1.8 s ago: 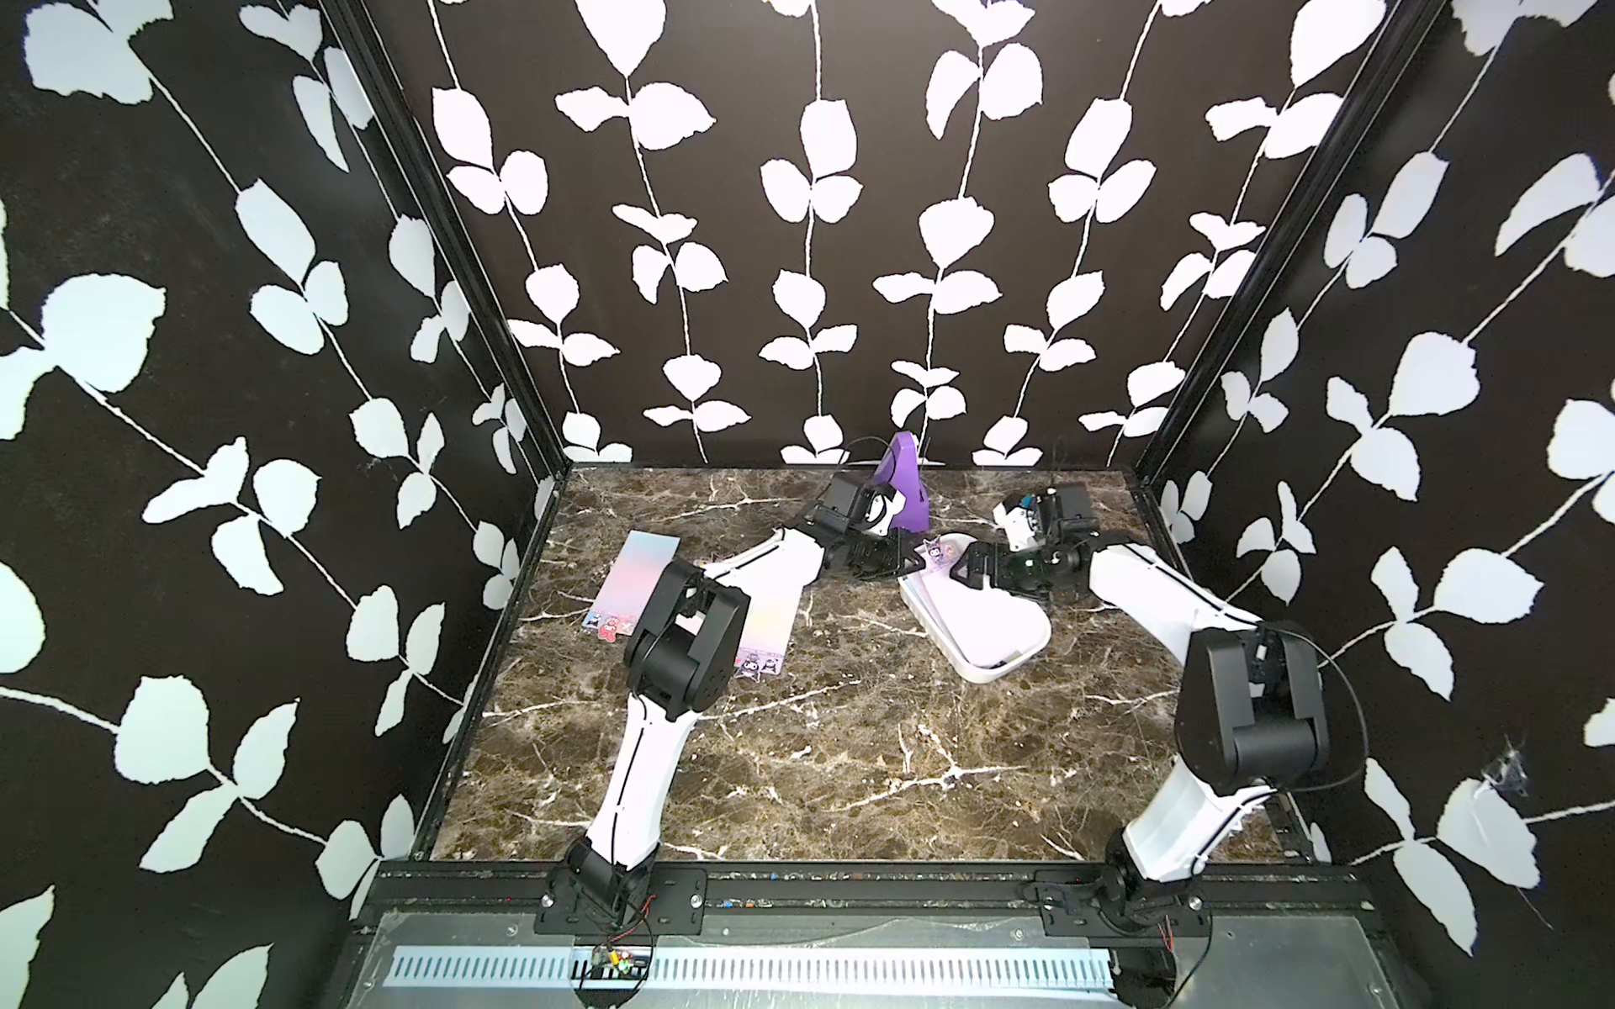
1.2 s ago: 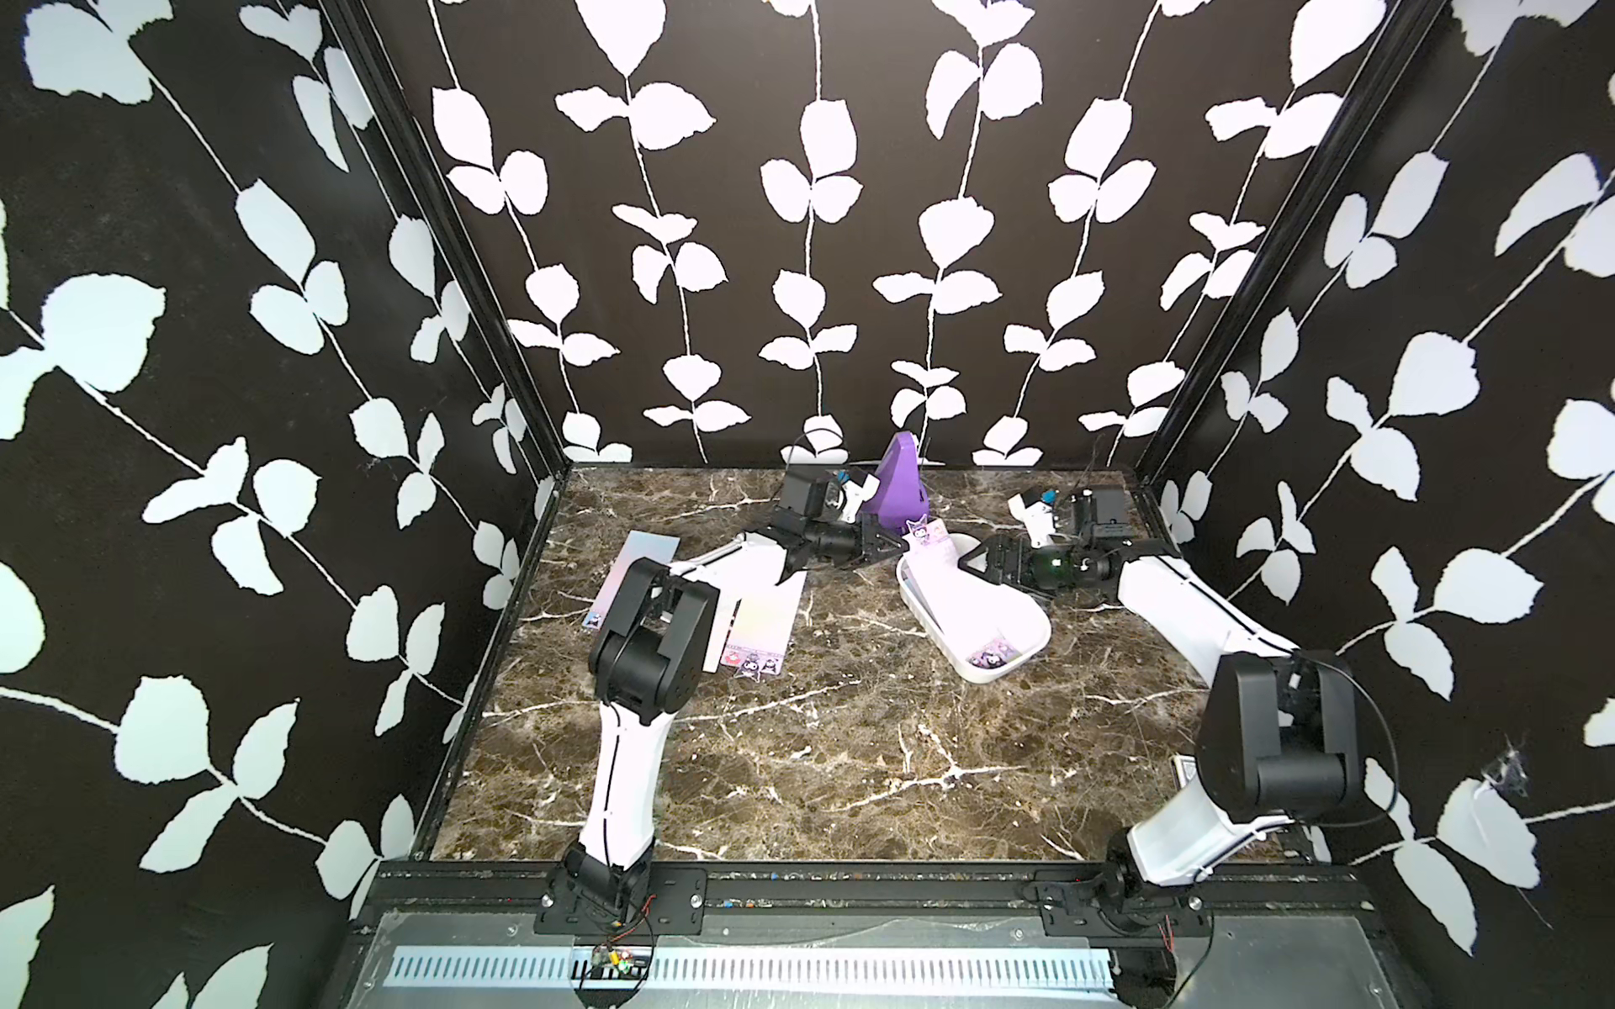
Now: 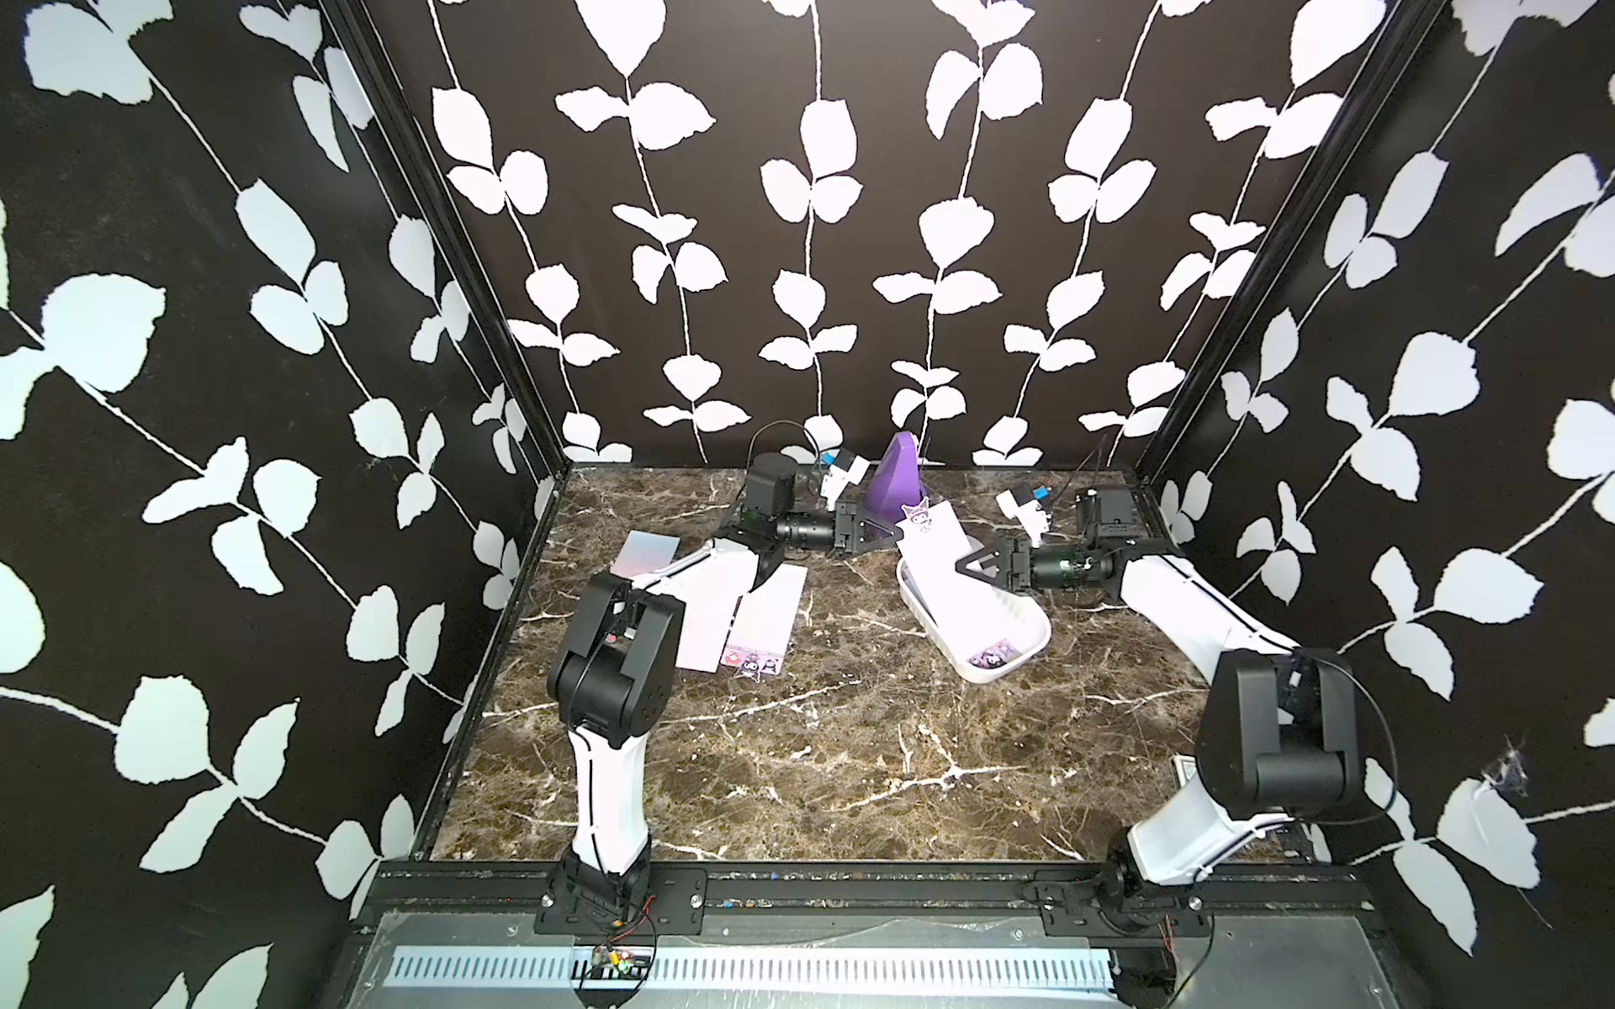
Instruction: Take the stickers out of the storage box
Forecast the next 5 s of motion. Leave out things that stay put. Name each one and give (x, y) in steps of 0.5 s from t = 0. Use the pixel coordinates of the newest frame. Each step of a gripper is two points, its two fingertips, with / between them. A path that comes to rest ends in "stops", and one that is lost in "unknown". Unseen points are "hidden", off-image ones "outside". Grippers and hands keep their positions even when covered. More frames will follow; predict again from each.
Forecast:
pink sticker sheet: (954, 578) (943, 583) (926, 585) (884, 587) (834, 614) (825, 620) (825, 626) stops
robot's left gripper: (902, 536)/(902, 536) (897, 534)/(897, 534) (873, 536)/(884, 531) (802, 543)/(824, 537) (787, 546)/(812, 540) stops
robot's right gripper: (957, 567)/(970, 573) (959, 570)/(960, 571) (939, 571)/(939, 572) (897, 577)/(898, 577) (846, 608)/(847, 608) (841, 610)/(842, 611) (840, 622)/(841, 623) (839, 623)/(840, 624) (840, 621)/(847, 628) (844, 605)/(855, 615) (843, 608)/(863, 624)

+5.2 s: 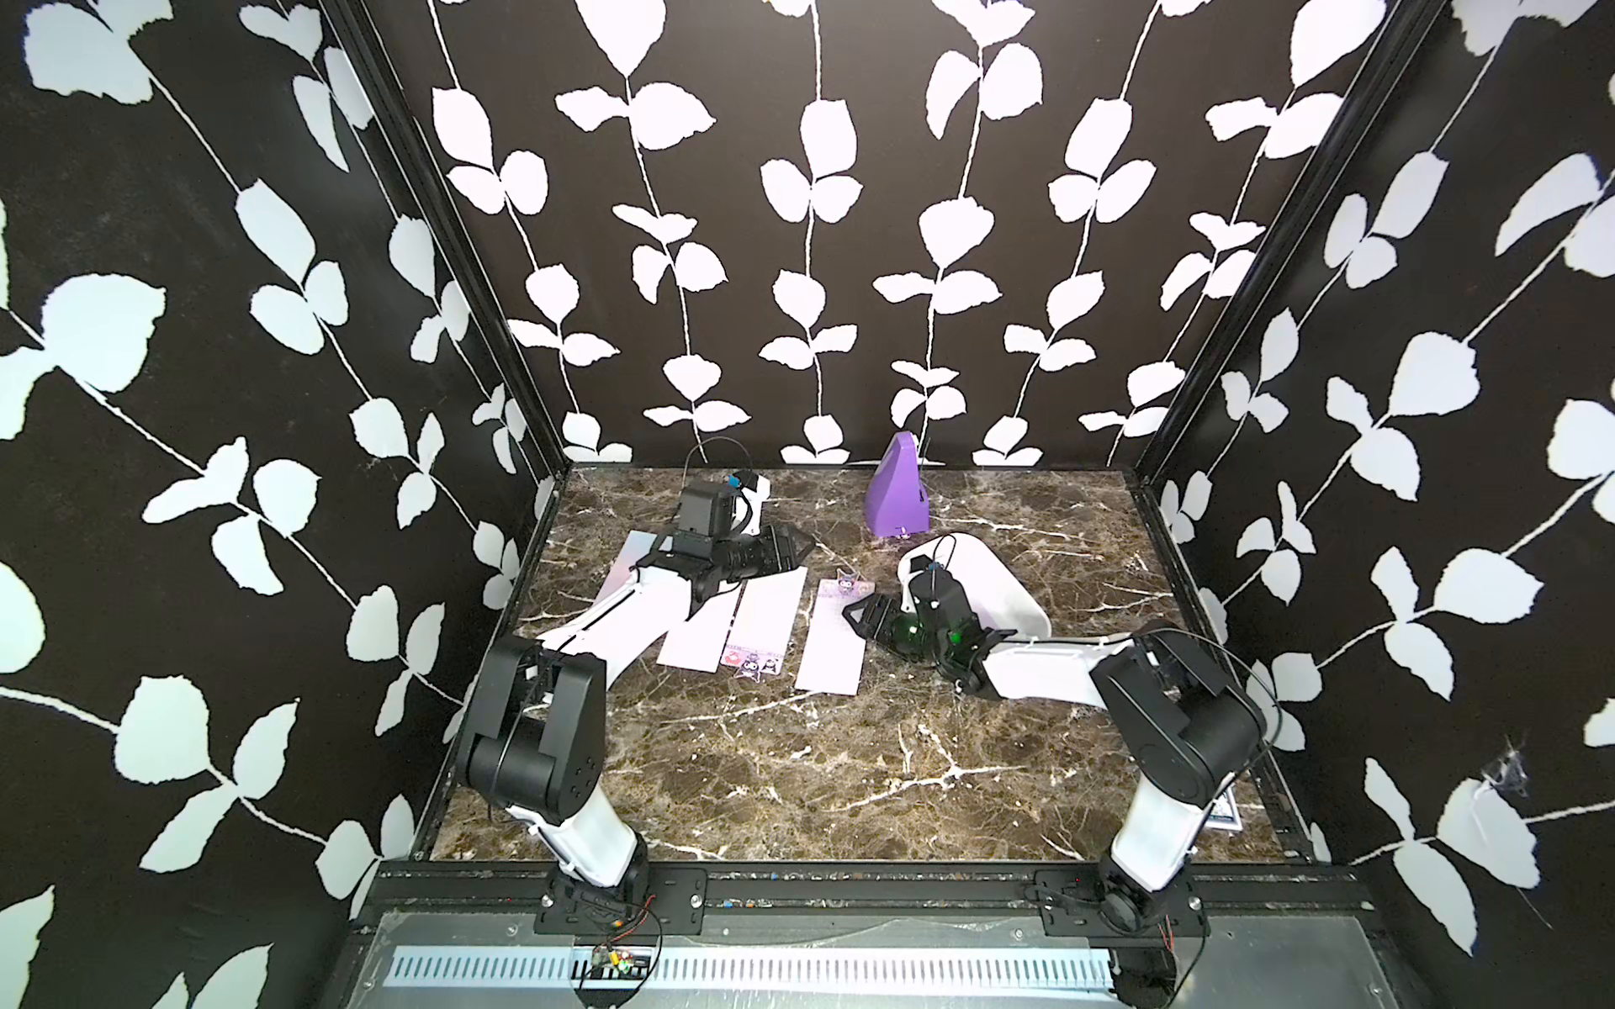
robot's left gripper: (789, 549)/(813, 543) (790, 549)/(813, 543) (825, 558)/(848, 553) (863, 577)/(887, 574) (883, 586)/(908, 583) (889, 589)/(913, 586) (894, 591)/(917, 587) (898, 591)/(920, 587) (900, 591)/(922, 587) (899, 574)/(922, 571) (895, 559)/(918, 557)
robot's right gripper: (843, 612)/(868, 627) (850, 614)/(881, 623) (937, 562)/(972, 572) (957, 605)/(997, 612) (958, 609)/(1000, 614) (957, 614)/(999, 617) (955, 621)/(998, 624) (951, 617)/(991, 623) (945, 609)/(984, 620) stops

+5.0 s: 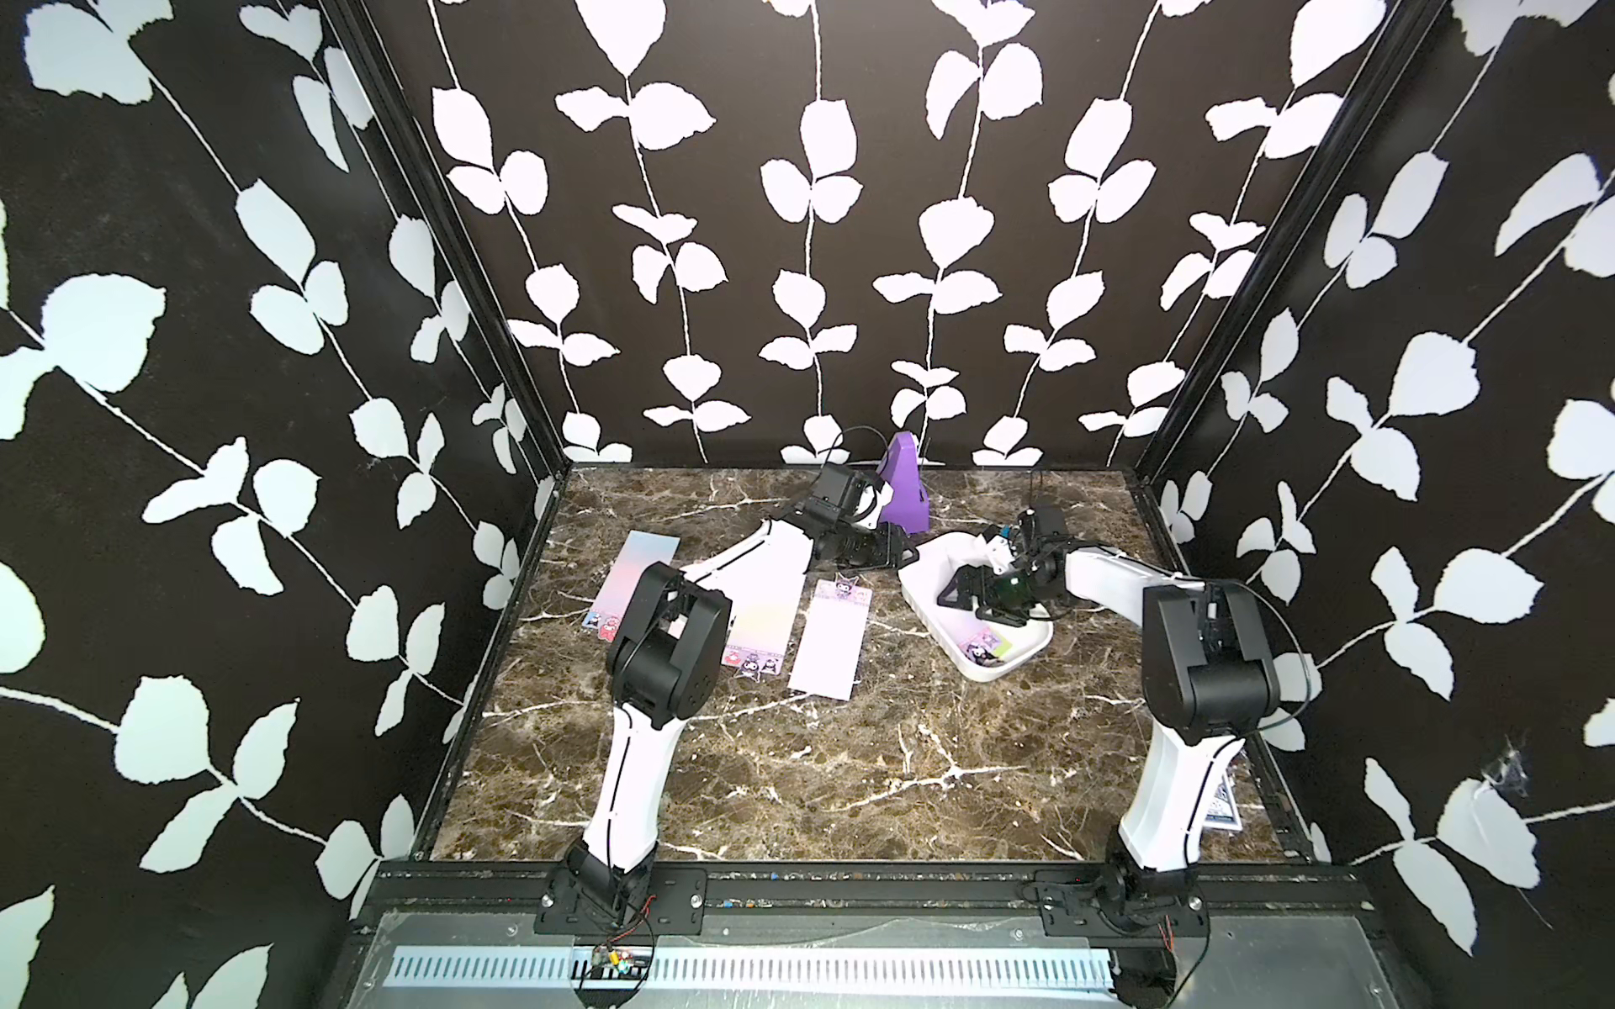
lilac sticker sheet: (956, 608) (956, 608) (956, 608) (956, 608) (956, 608) (956, 608) (957, 607) (959, 606) (959, 599) (940, 581) (915, 575)
robot's left gripper: (895, 559)/(918, 557) (897, 558)/(919, 555) (895, 559)/(916, 556) (887, 558)/(909, 555) (892, 553)/(908, 551) (898, 554)/(912, 552) (905, 554)/(914, 552) (914, 547)/(915, 547) (923, 543)/(923, 542) (913, 519)/(914, 519) (879, 517)/(879, 517)
robot's right gripper: (939, 602)/(975, 615) (938, 602)/(975, 615) (936, 600)/(976, 614) (936, 600)/(976, 614) (936, 600)/(975, 614) (936, 600)/(975, 615) (935, 599)/(973, 614) (935, 599)/(973, 614) (962, 593)/(1007, 607) (986, 563)/(1035, 573) (938, 570)/(962, 579)

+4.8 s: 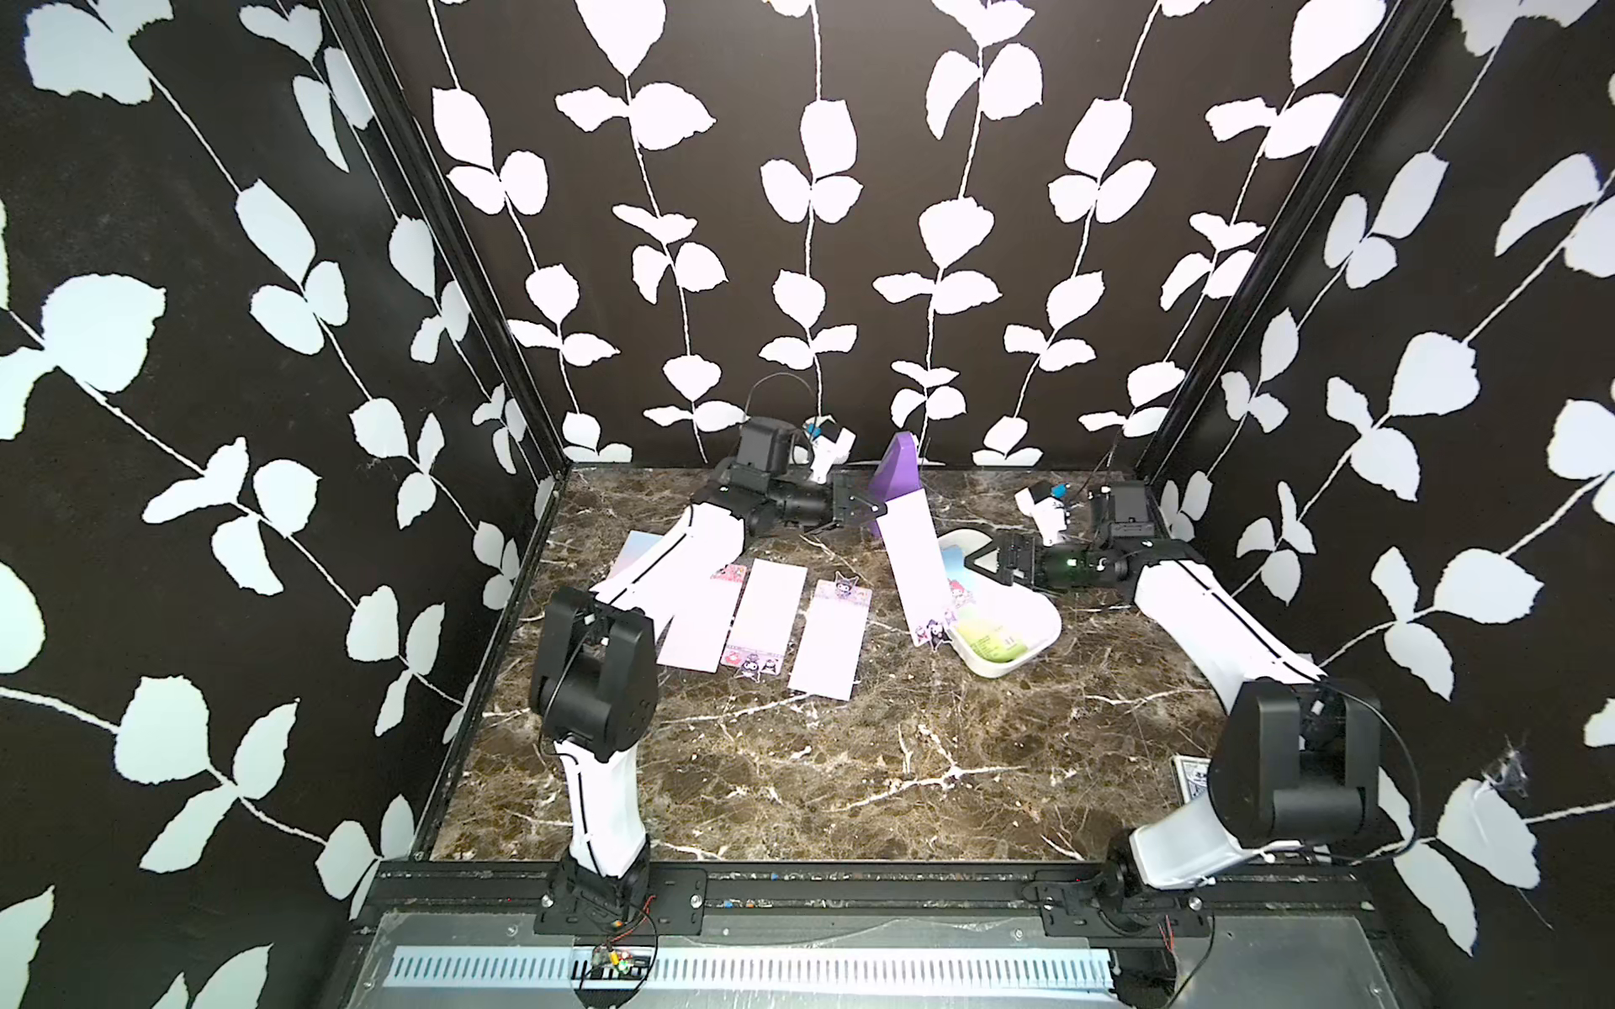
lilac sticker sheet: (916, 568) (912, 586) (908, 591) (898, 593) (897, 607) (899, 630) (881, 661) (894, 661) (911, 652) (890, 666) (883, 671)
blue and green sticker sheet: (972, 603) (972, 603) (972, 603) (972, 603) (972, 603) (973, 606) (979, 628) (990, 631) (999, 626) stops
white storage box: (987, 603) (987, 603) (987, 603) (987, 603) (987, 603) (987, 606) (991, 628) (1001, 631) (1012, 626) stops
robot's left gripper: (886, 511)/(886, 511) (880, 526)/(880, 526) (872, 526)/(873, 526) (864, 525)/(865, 525) (856, 529)/(863, 526) (796, 545)/(810, 535) (780, 537)/(797, 529) (778, 542)/(795, 534) (778, 547)/(795, 539) (779, 547)/(796, 539) (815, 544)/(833, 538)
robot's right gripper: (966, 562)/(1000, 572) (917, 590)/(931, 596) (917, 591)/(926, 597) (920, 595)/(921, 595) (920, 608)/(921, 609) (923, 635)/(924, 635) (895, 674)/(896, 674) (918, 665)/(918, 665) (931, 656)/(932, 657) (922, 650)/(936, 657) (957, 624)/(974, 629)

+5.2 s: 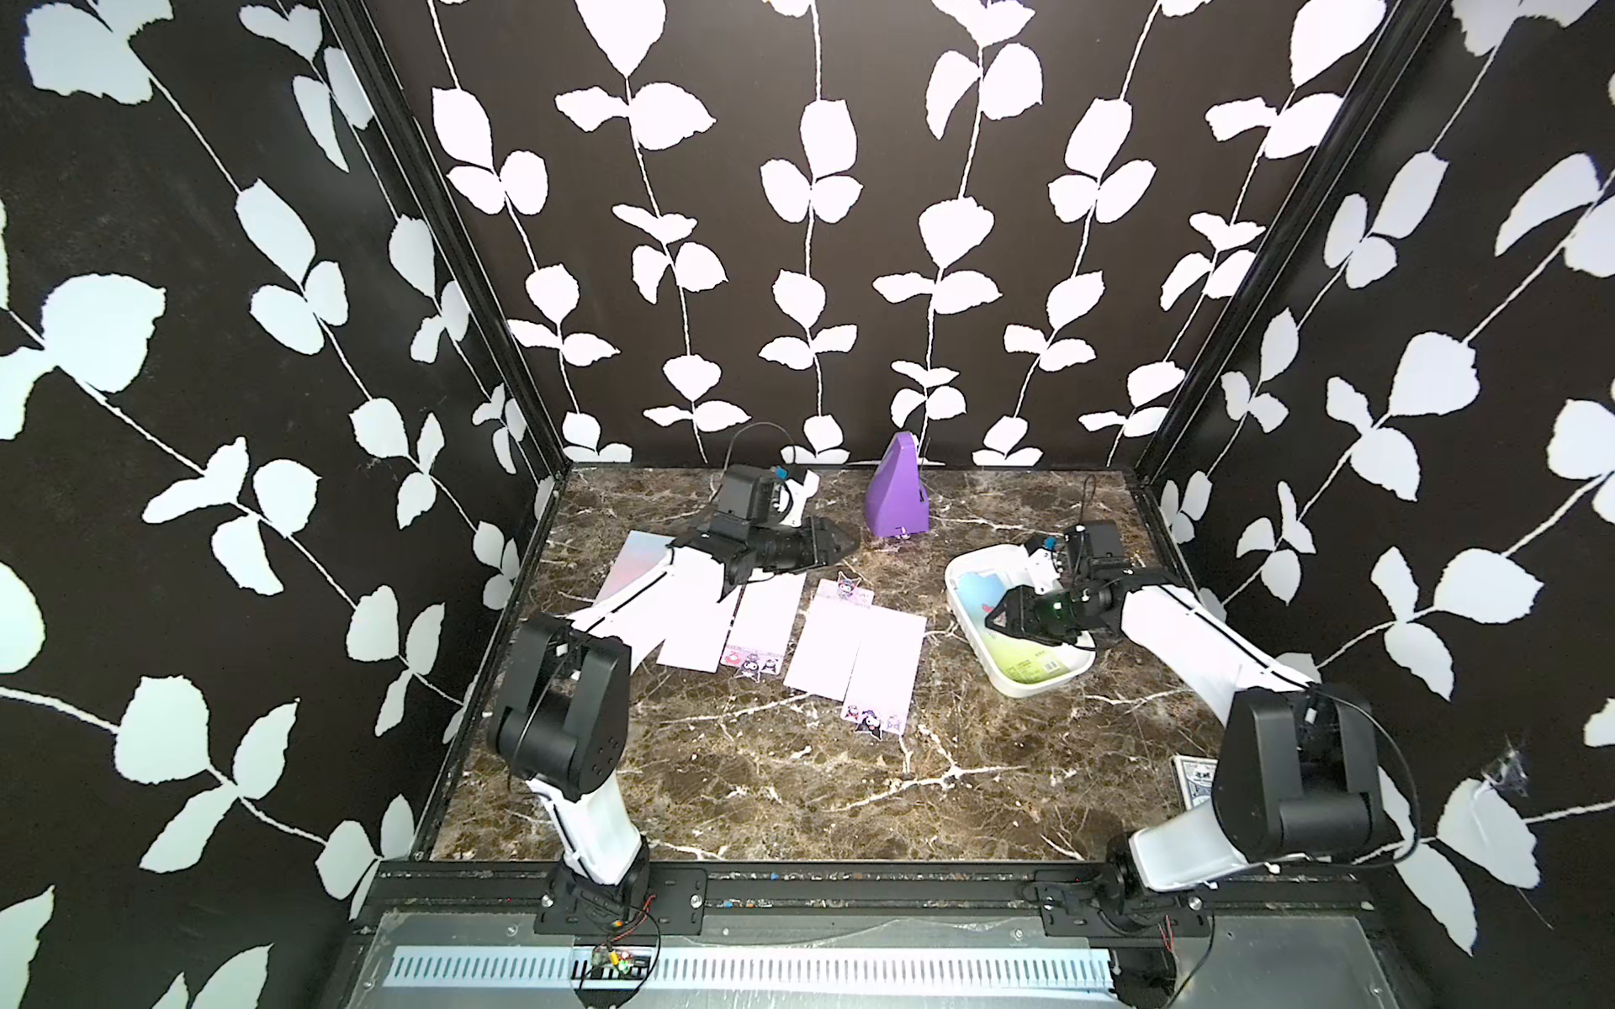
robot's left gripper: (840, 550)/(857, 545) (908, 588)/(927, 586) (950, 599)/(969, 597) (950, 605)/(969, 603) (950, 609)/(969, 606) (923, 558)/(942, 554) (940, 551)/(957, 548) (945, 561)/(961, 559) (961, 574)/(973, 573) stops
robot's right gripper: (986, 623)/(1007, 628) (1001, 631)/(1028, 639) (1010, 625)/(1051, 632) (1004, 629)/(1045, 636) (985, 614)/(1020, 625) stops

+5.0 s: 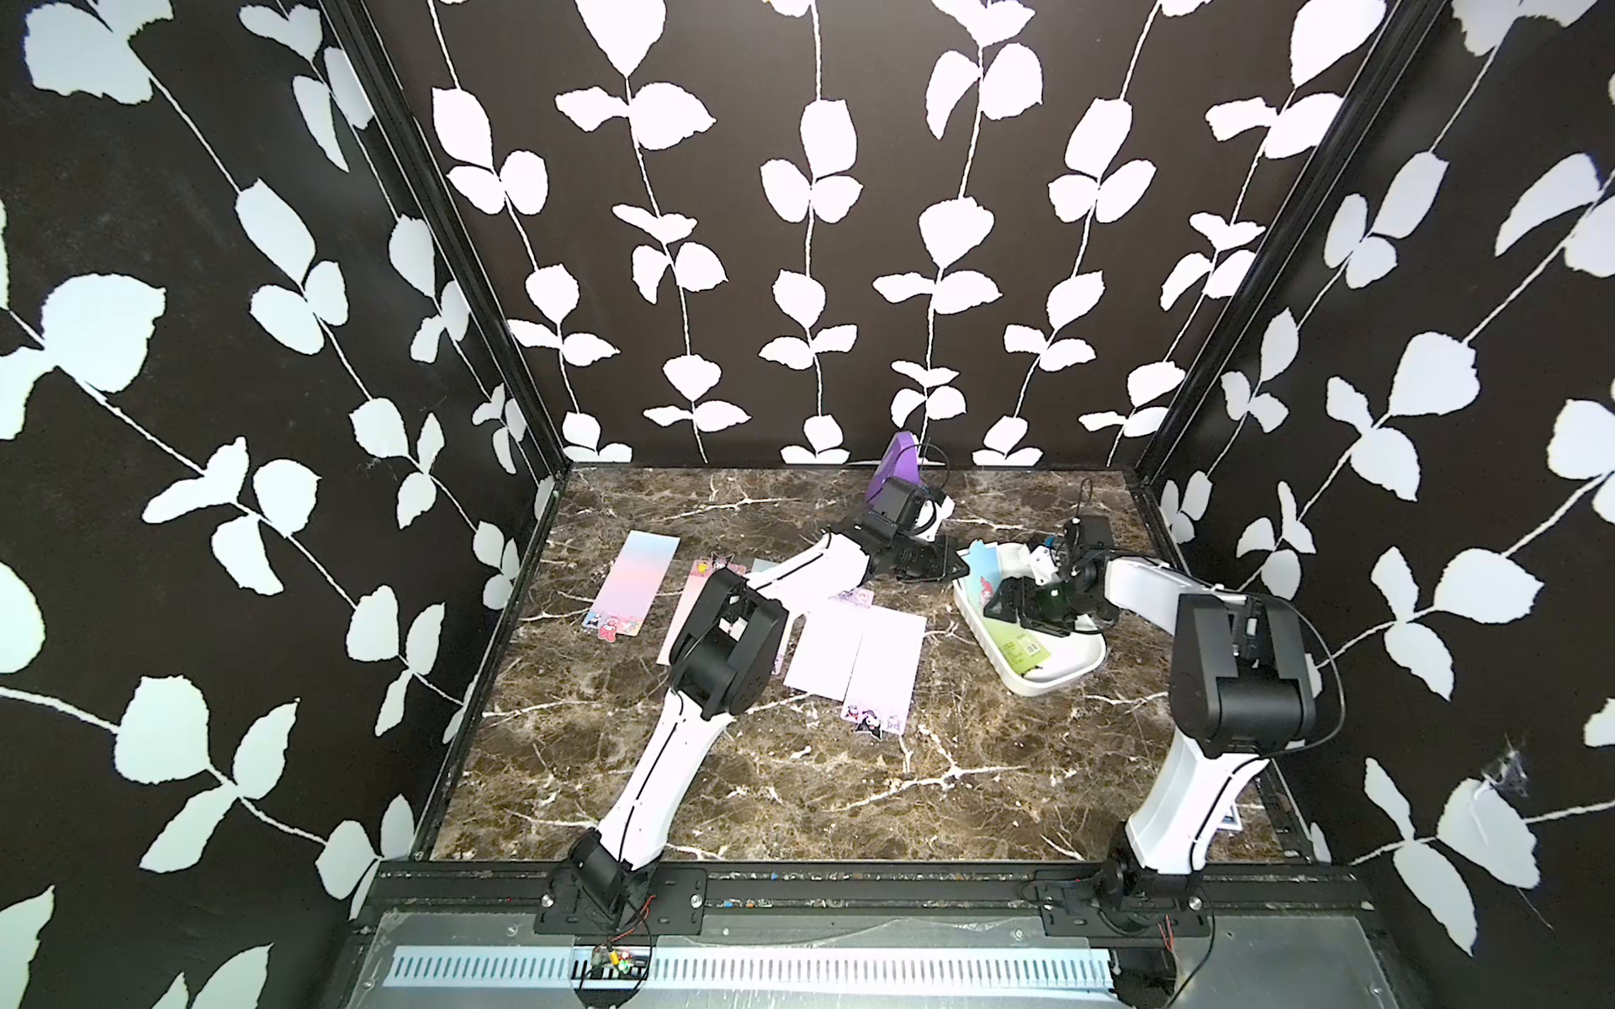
blue and green sticker sheet: (1002, 608) (1014, 595) (966, 562) (900, 536) (859, 570) (875, 560) (888, 560) (897, 584) (904, 622) (911, 681) (911, 681)
robot's left gripper: (968, 572)/(968, 572) (981, 553)/(982, 553) (928, 519)/(928, 519) (863, 505)/(864, 505) (826, 565)/(827, 566) (844, 573)/(845, 574) (846, 572)/(846, 573) (845, 572)/(857, 592) (818, 567)/(856, 604) (829, 570)/(871, 601) (846, 583)/(879, 604)
robot's right gripper: (984, 613)/(1019, 624) (1005, 601)/(1049, 611) (1009, 577)/(1058, 588) (952, 572)/(981, 580) (928, 536)/(947, 563) (888, 538)/(892, 591) (875, 541)/(879, 584) (866, 571)/(867, 575) (914, 617)/(917, 624) (951, 644)/(954, 648) (936, 666)/(945, 671)

